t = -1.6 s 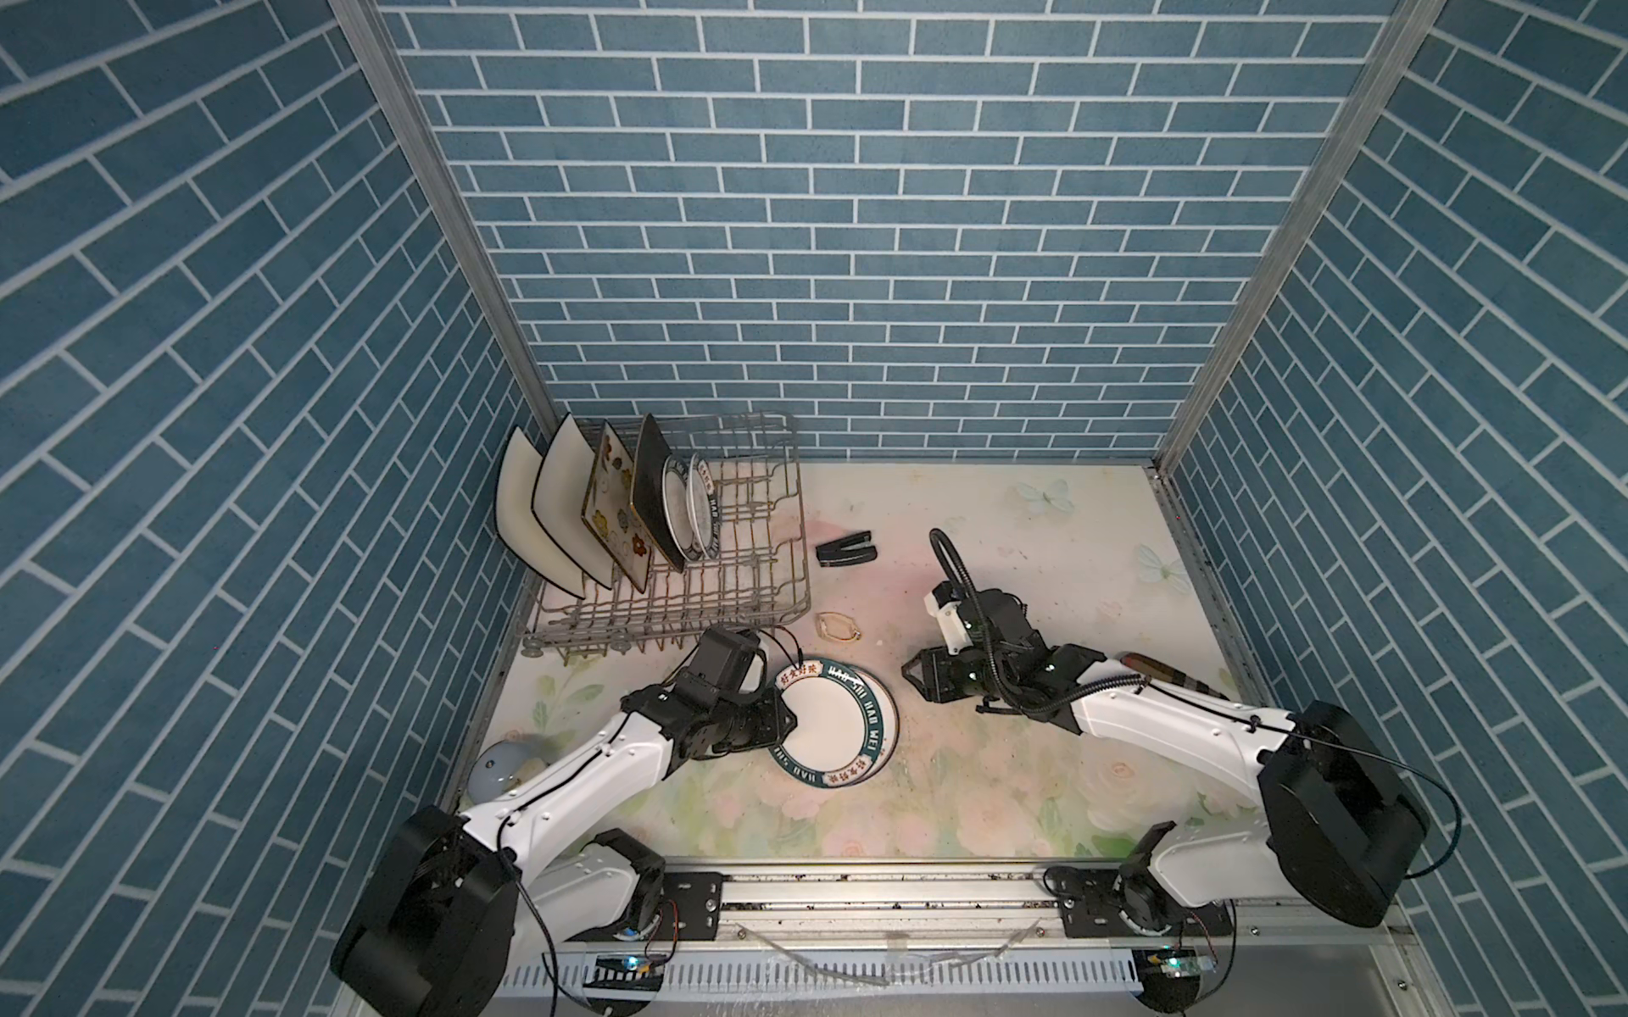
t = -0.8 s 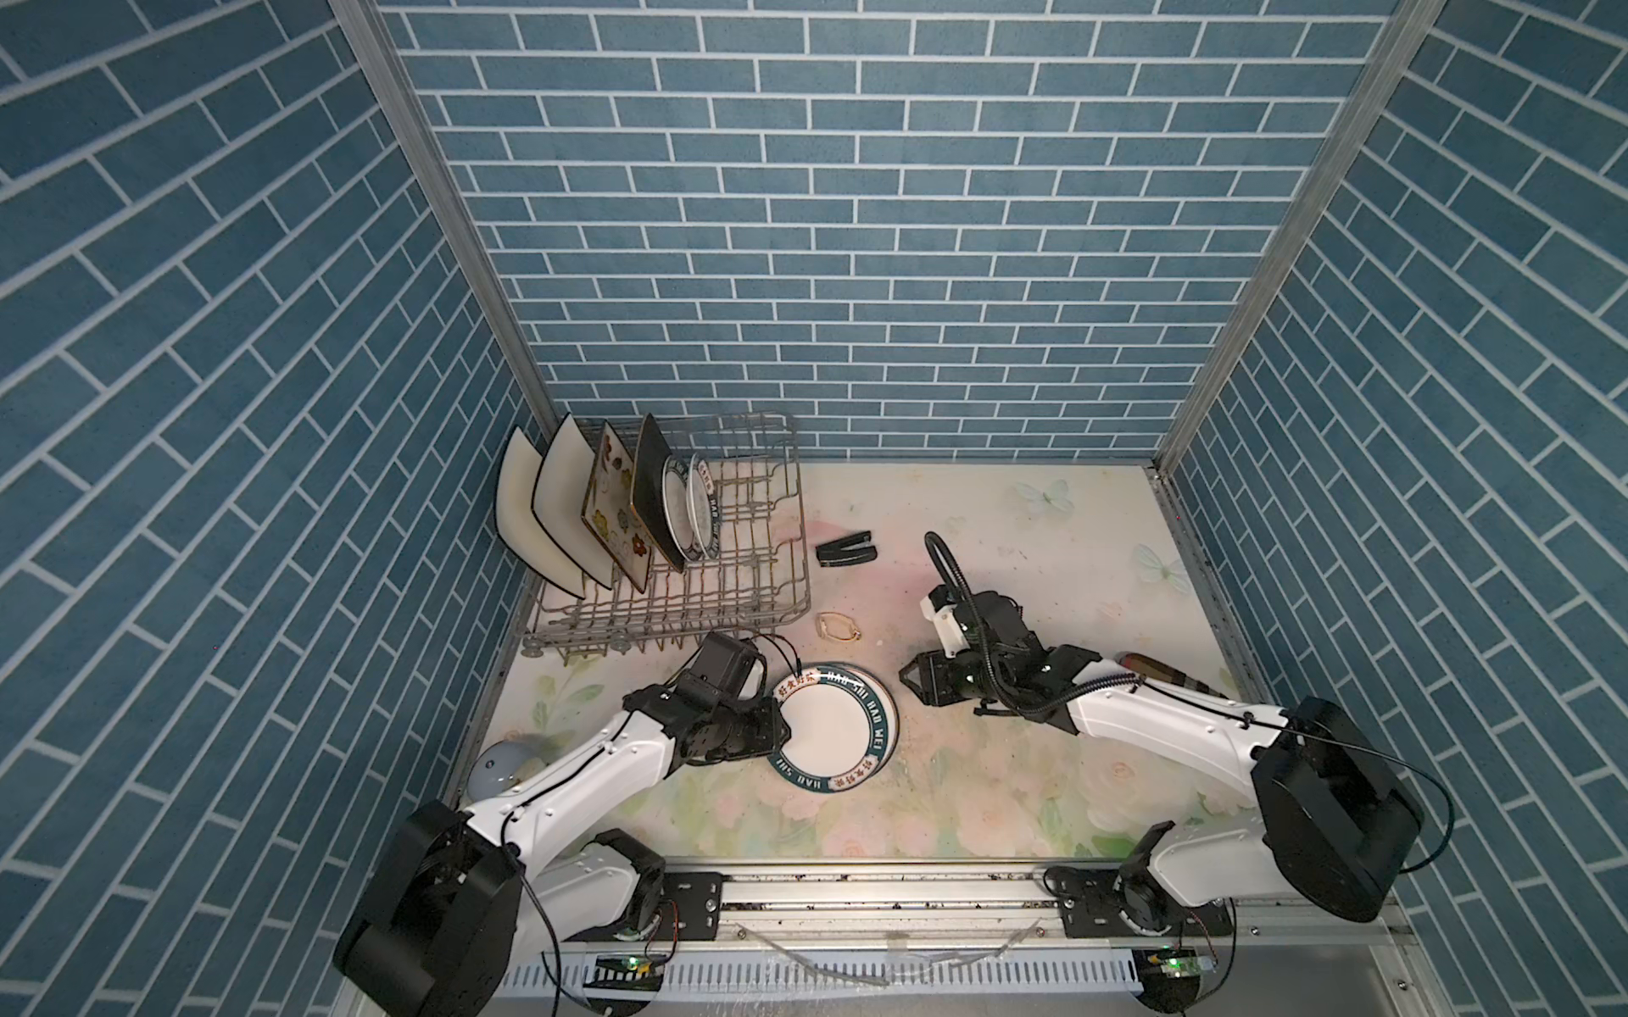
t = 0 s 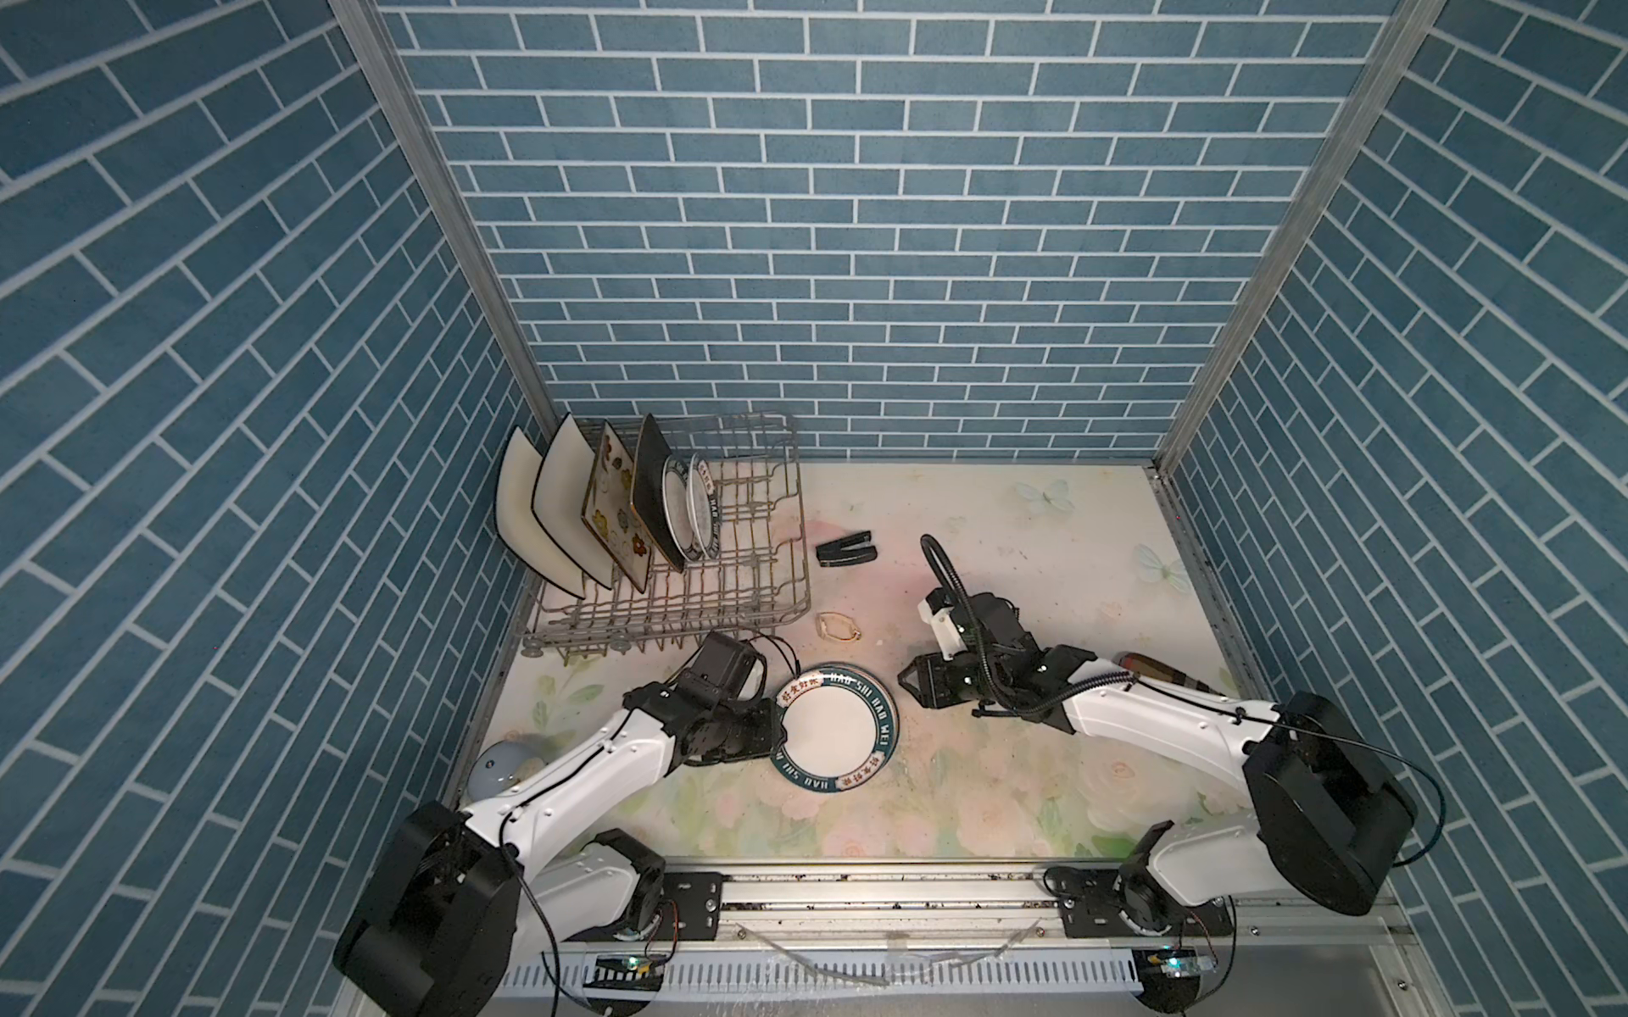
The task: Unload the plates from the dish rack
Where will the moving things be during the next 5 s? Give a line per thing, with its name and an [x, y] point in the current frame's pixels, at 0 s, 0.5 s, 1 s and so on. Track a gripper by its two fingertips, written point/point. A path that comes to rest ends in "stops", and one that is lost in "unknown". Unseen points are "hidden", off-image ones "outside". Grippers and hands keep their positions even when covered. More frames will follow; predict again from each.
robot's left gripper: [767, 741]/[786, 739] [771, 735]/[788, 732] [774, 649]/[793, 650] [740, 551]/[763, 554] [706, 496]/[733, 498] [695, 470]/[723, 472] [685, 464]/[715, 466] [687, 474]/[711, 476] [688, 479]/[700, 480] [690, 488]/[694, 488] [688, 459]/[692, 459]
robot's right gripper: [900, 680]/[922, 675] [900, 681]/[922, 677] [896, 663]/[918, 657] [898, 644]/[921, 636] [910, 620]/[934, 614] [909, 623]/[933, 618] [903, 624]/[926, 620] [896, 612]/[919, 608] [899, 586]/[921, 579] [912, 585]/[935, 575] [933, 591]/[963, 568]

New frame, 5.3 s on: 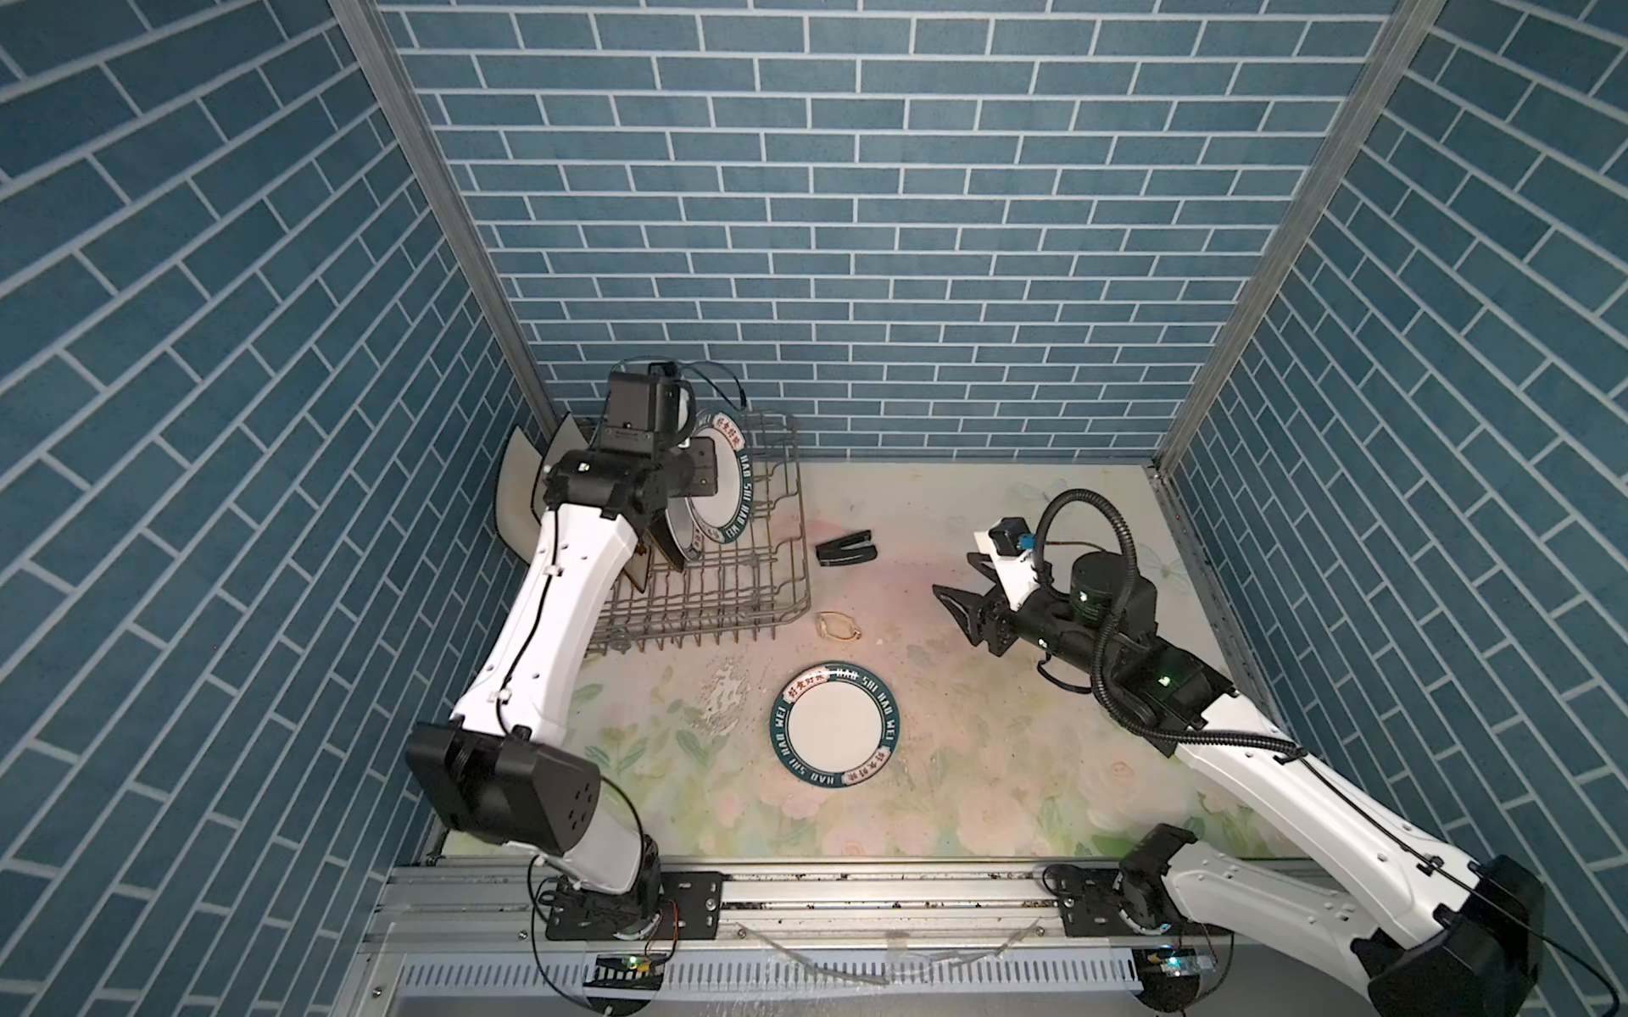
white plate with green lettered rim: [720, 478] [756, 564] [791, 595] [806, 593] [818, 591] [829, 590] [830, 579] [837, 585] [850, 648] [849, 700] [842, 720]
robot's left gripper: [691, 461]/[695, 461] [717, 550]/[721, 550] [750, 581]/[753, 582] [766, 580]/[769, 580] [779, 578]/[781, 579] [787, 576]/[790, 577] [784, 574]/[796, 577] [764, 549]/[793, 558] [713, 533]/[752, 546] stops
robot's right gripper: [938, 588]/[969, 559] [916, 600]/[940, 565] [885, 605]/[900, 572] [870, 595]/[883, 566] [864, 591]/[872, 573] [869, 583]/[871, 578] [872, 569]/[873, 568] [882, 570]/[883, 570] [900, 644]/[902, 645] [887, 694]/[889, 695] [880, 714]/[881, 715]

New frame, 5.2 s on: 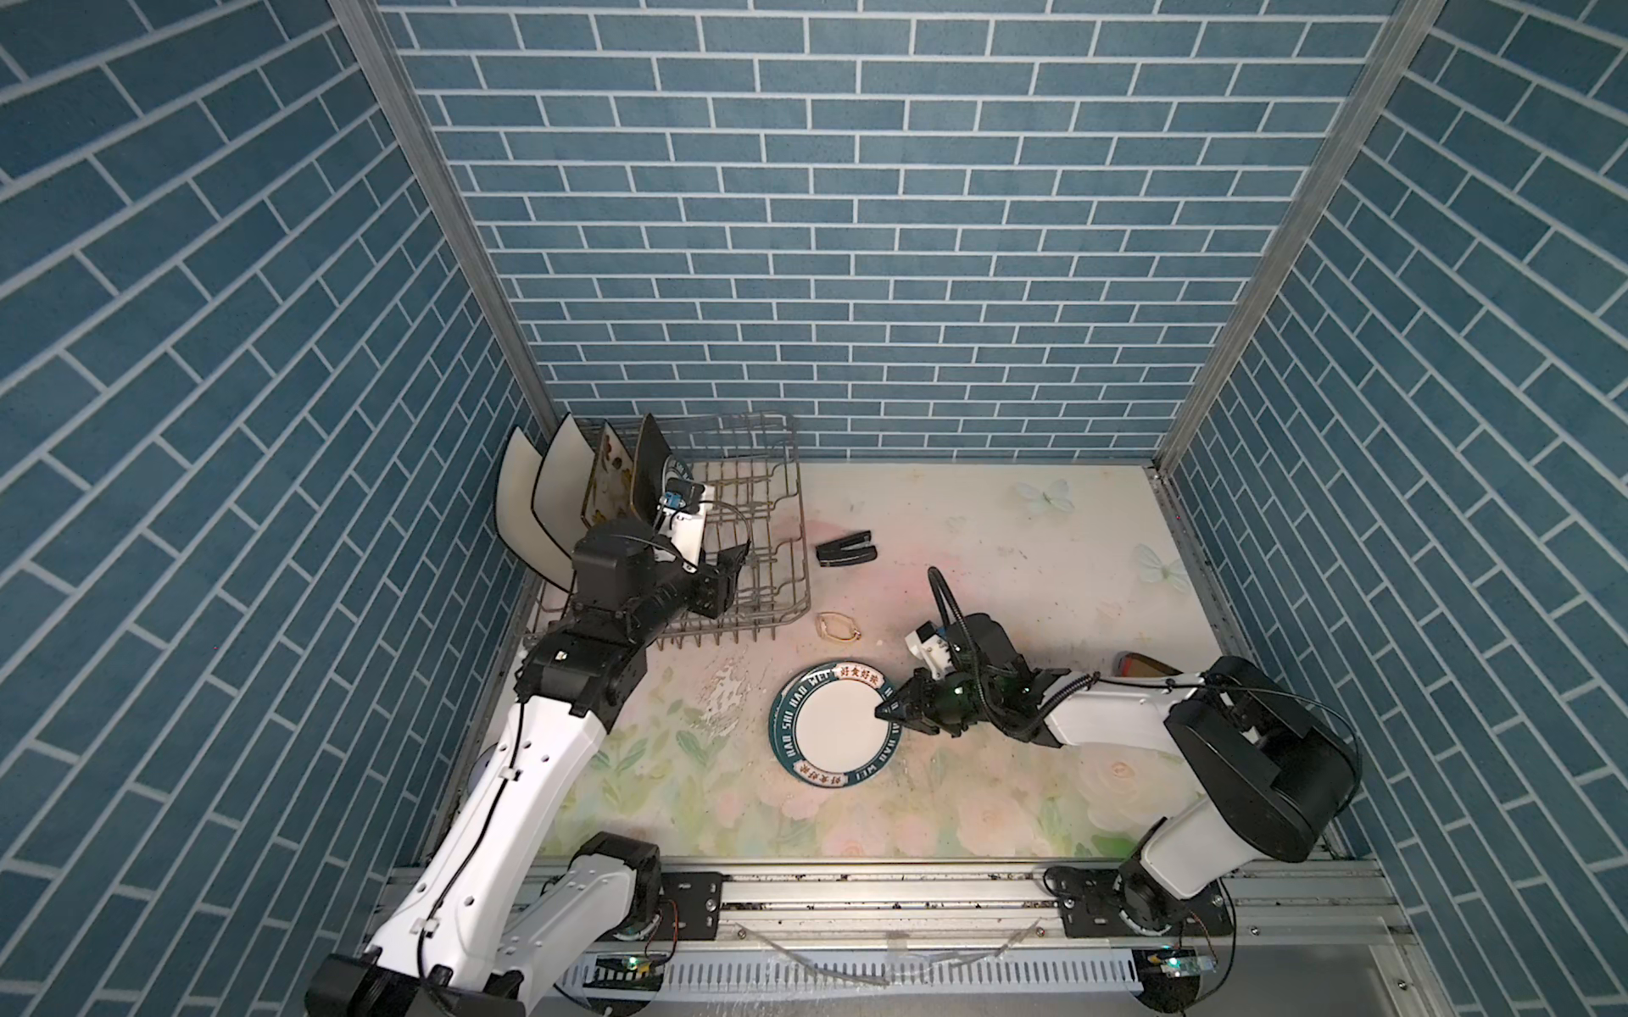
robot's left gripper: [706, 535]/[746, 549] [706, 538]/[746, 551] [704, 539]/[745, 553] [702, 540]/[744, 554] [701, 541]/[743, 555] [701, 542]/[743, 557] [700, 542]/[742, 556] [700, 542]/[742, 556] [694, 543]/[737, 556] [649, 476]/[696, 485] [655, 429]/[698, 440]
robot's right gripper: [877, 714]/[878, 715] [875, 711]/[877, 713] [880, 721]/[890, 725] [887, 728]/[898, 731] [893, 730]/[898, 731] [888, 716]/[890, 717] [888, 723]/[895, 725] [895, 726]/[903, 727] [902, 721]/[910, 722] [916, 657]/[930, 653] [928, 591]/[948, 582]

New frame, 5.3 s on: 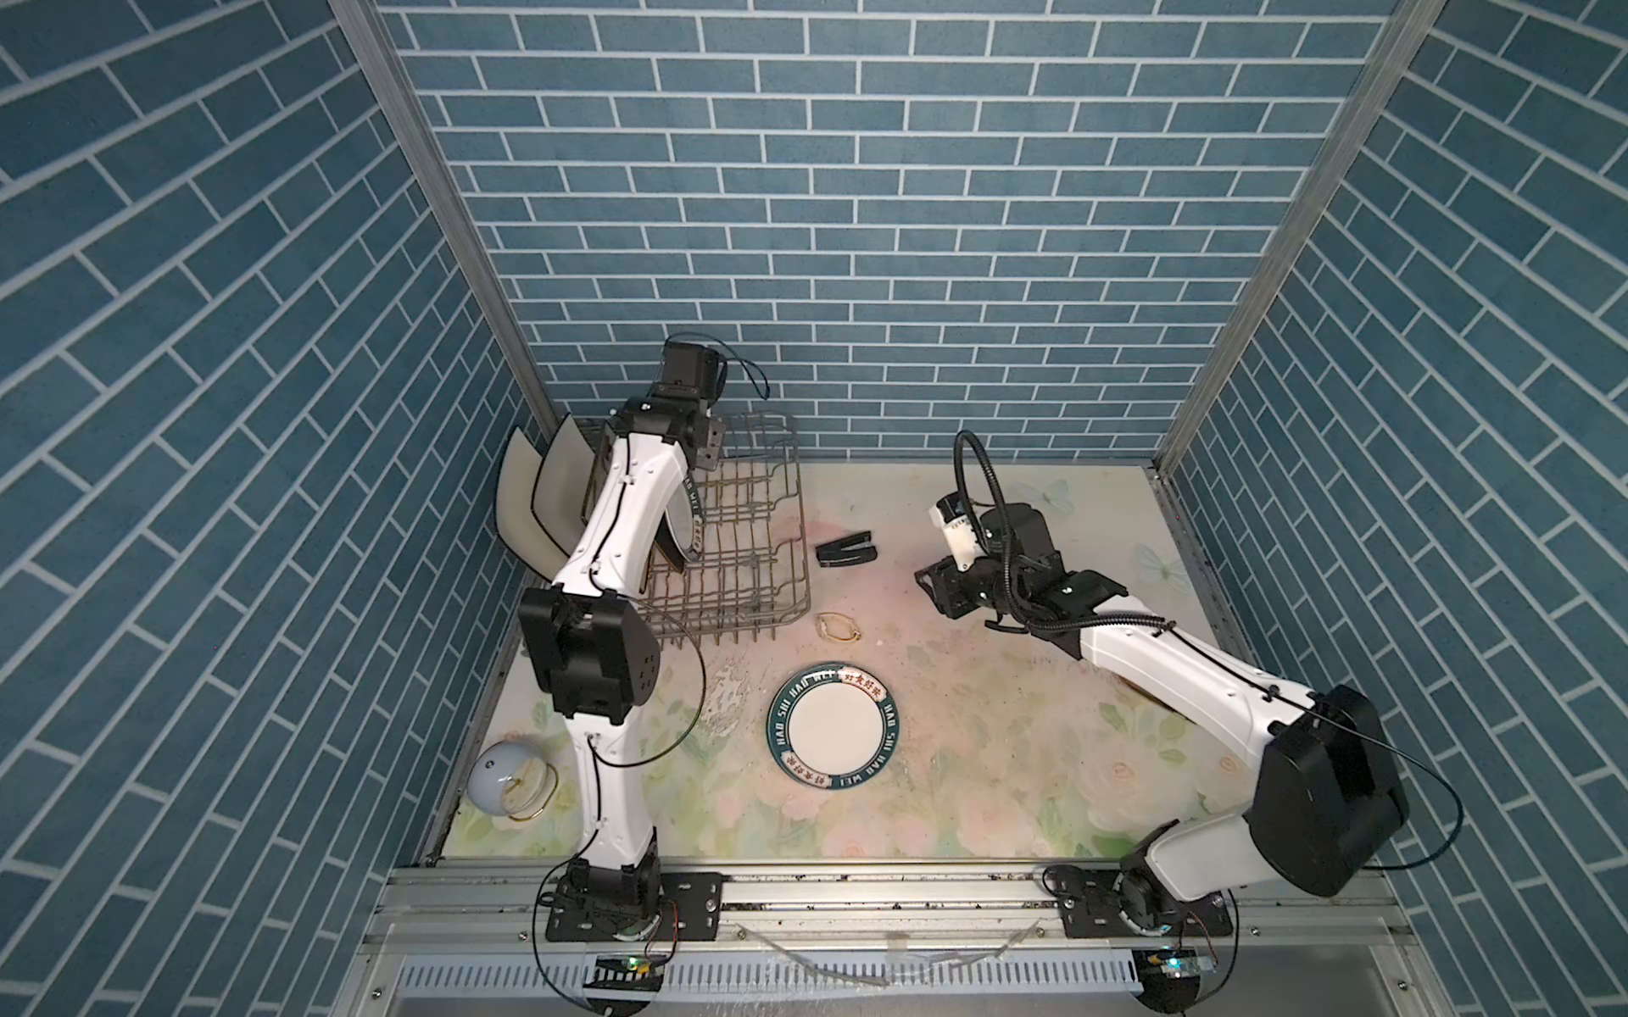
white plate with green lettered rim: [679, 511] [679, 511] [679, 511] [681, 511] [682, 511] [684, 511] [690, 502] [731, 511] [787, 535] [829, 557] [860, 557]
robot's left gripper: [659, 435]/[698, 446] [652, 455]/[687, 464] [659, 472]/[693, 480] [666, 479]/[691, 483] [680, 490]/[693, 492] [681, 490]/[685, 491] [676, 484]/[681, 485] [708, 483]/[713, 483] [756, 526]/[761, 526] [795, 543]/[799, 543] [826, 544]/[829, 545]
robot's right gripper: [918, 576]/[943, 564] [903, 548]/[926, 538] [901, 540]/[923, 531] [904, 536]/[925, 528] [906, 535]/[927, 527] [909, 544]/[930, 536] [922, 543]/[944, 533] [934, 558]/[955, 546] [921, 546]/[939, 534] [908, 544]/[922, 534] [906, 543]/[916, 535]

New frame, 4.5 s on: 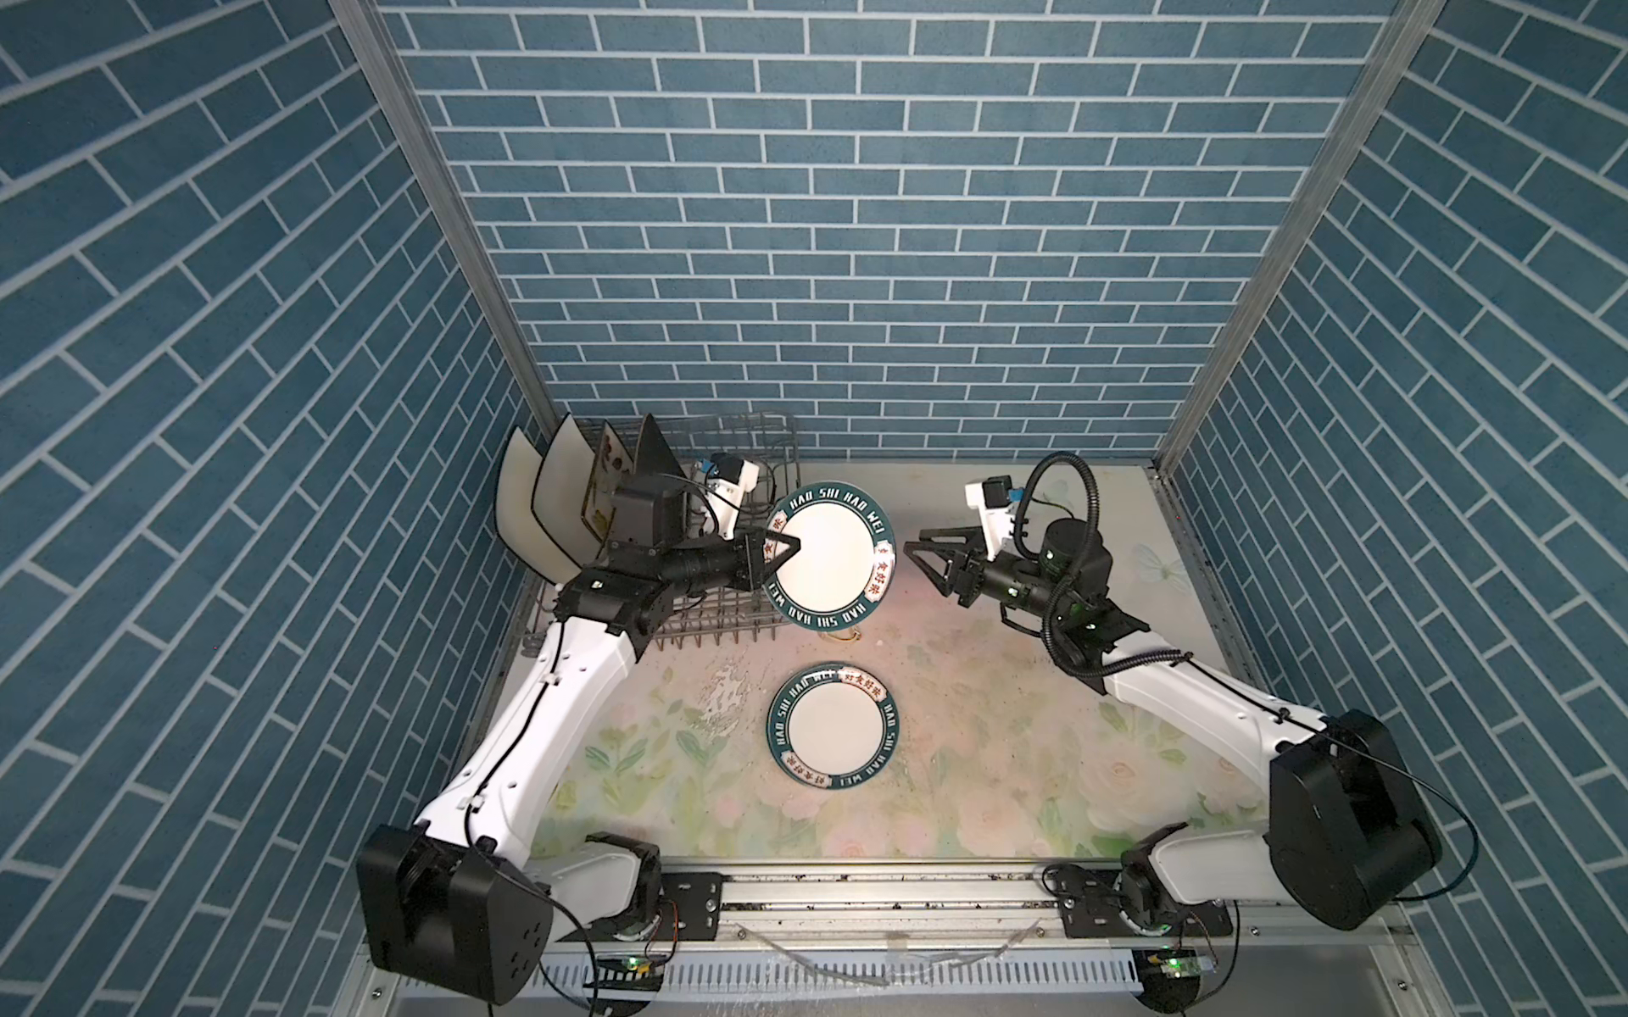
white plate with green lettered rim: [829, 557] [860, 557] [867, 559] [869, 576] [871, 592] [878, 638] [857, 685] [842, 710] [832, 717] stops
robot's left gripper: [795, 543]/[799, 543] [826, 544]/[829, 545] [837, 546]/[840, 547] [837, 545]/[846, 546] [821, 547]/[842, 552] [758, 510]/[785, 519] [747, 523]/[776, 533] [747, 536]/[775, 546] stops
robot's right gripper: [908, 544]/[922, 534] [906, 543]/[916, 535] [909, 537]/[911, 536] [908, 536]/[909, 536] [910, 553]/[911, 553] [916, 615]/[917, 615] [889, 668]/[891, 669] [878, 687]/[880, 688] [869, 689]/[870, 690] [871, 700]/[879, 703] [879, 704]/[892, 706]

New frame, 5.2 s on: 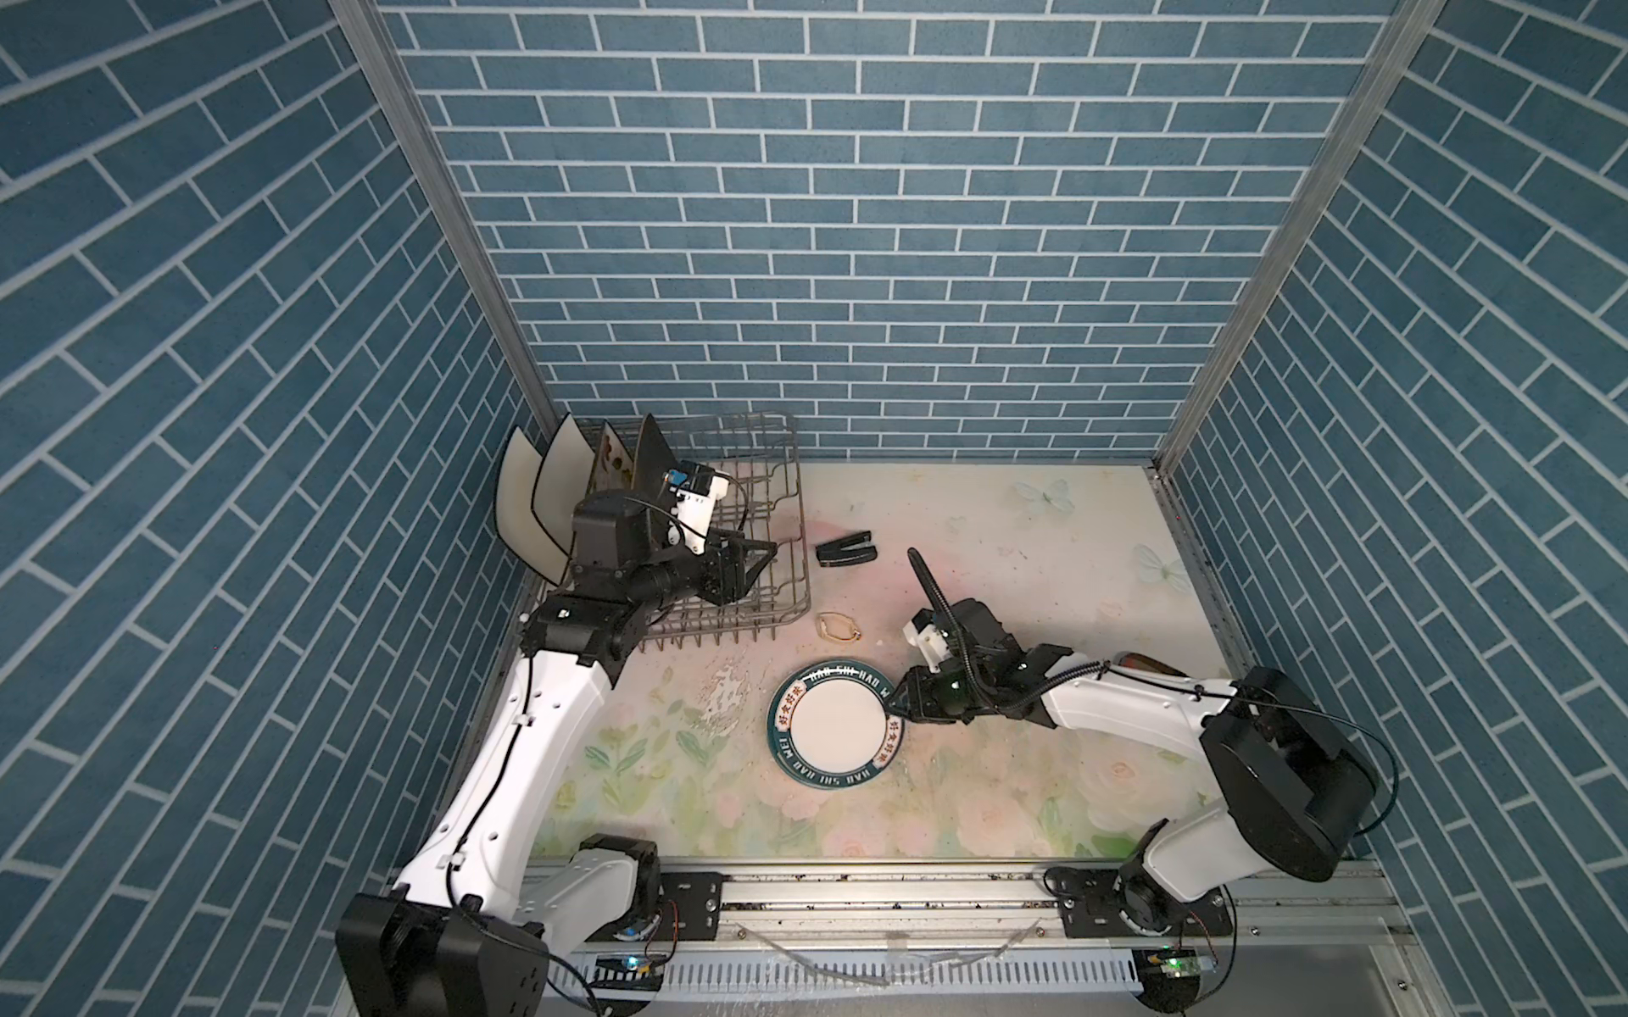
robot's left gripper: [746, 537]/[775, 547] [745, 536]/[774, 547] [727, 538]/[759, 548] [656, 490]/[698, 497] [640, 432]/[691, 445] [630, 408]/[679, 420] [625, 431]/[669, 440] [624, 449]/[665, 456] [633, 465]/[666, 470] [641, 471]/[650, 472] [646, 470]/[652, 470]
robot's right gripper: [885, 708]/[897, 709] [892, 712]/[896, 712] [891, 710]/[897, 710] [895, 697]/[909, 694] [945, 640]/[967, 632] [990, 627]/[1051, 614] [988, 603]/[1047, 597] [973, 582]/[1027, 576] [963, 580]/[1007, 576] stops

